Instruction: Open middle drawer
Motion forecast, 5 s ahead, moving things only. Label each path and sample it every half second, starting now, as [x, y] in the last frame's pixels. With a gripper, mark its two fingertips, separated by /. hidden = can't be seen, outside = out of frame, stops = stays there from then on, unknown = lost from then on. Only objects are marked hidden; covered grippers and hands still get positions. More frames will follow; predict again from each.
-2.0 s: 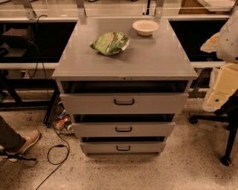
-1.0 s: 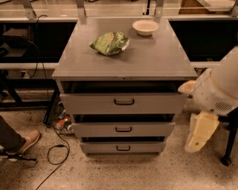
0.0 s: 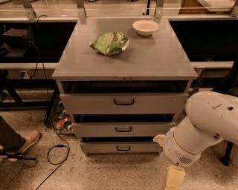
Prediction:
robot gripper: [154, 140]/[170, 189] [149, 142]/[161, 189] [146, 142]/[155, 188] [145, 140]/[152, 183] [147, 134]/[152, 174] [149, 129]/[152, 167] [149, 128]/[152, 165] [148, 123]/[150, 159] [148, 118]/[148, 153] [149, 116]/[147, 148] [148, 117]/[146, 143]

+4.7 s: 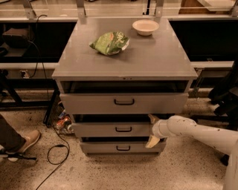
gray drawer with black handle: [123, 126] [123, 126] [123, 127] [123, 127] [123, 129] [123, 132] [123, 136] [123, 137] [123, 137] [123, 139] [123, 140]
robot gripper: [149, 115]/[147, 147] [148, 118]/[146, 142] [147, 120]/[146, 138] [147, 122]/[146, 134] [148, 124]/[147, 135] [150, 130]/[149, 141] [151, 137]/[149, 149] [152, 140]/[149, 152] [152, 140]/[149, 152] [152, 143]/[150, 154] [152, 145]/[151, 157]

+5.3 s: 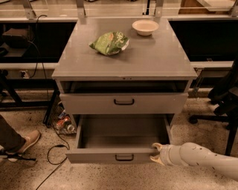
gray drawer with black handle: [123, 140] [123, 140] [123, 141] [123, 141] [123, 142] [123, 143] [123, 144] [123, 147] stops
robot gripper: [152, 145]/[150, 157] [152, 143]/[151, 161] [152, 137]/[152, 174] [151, 141]/[150, 170] [151, 145]/[150, 167] [152, 149]/[151, 166] [153, 153]/[152, 165] [154, 158]/[152, 171] [154, 158]/[152, 171] [155, 157]/[153, 173] [157, 151]/[155, 178]

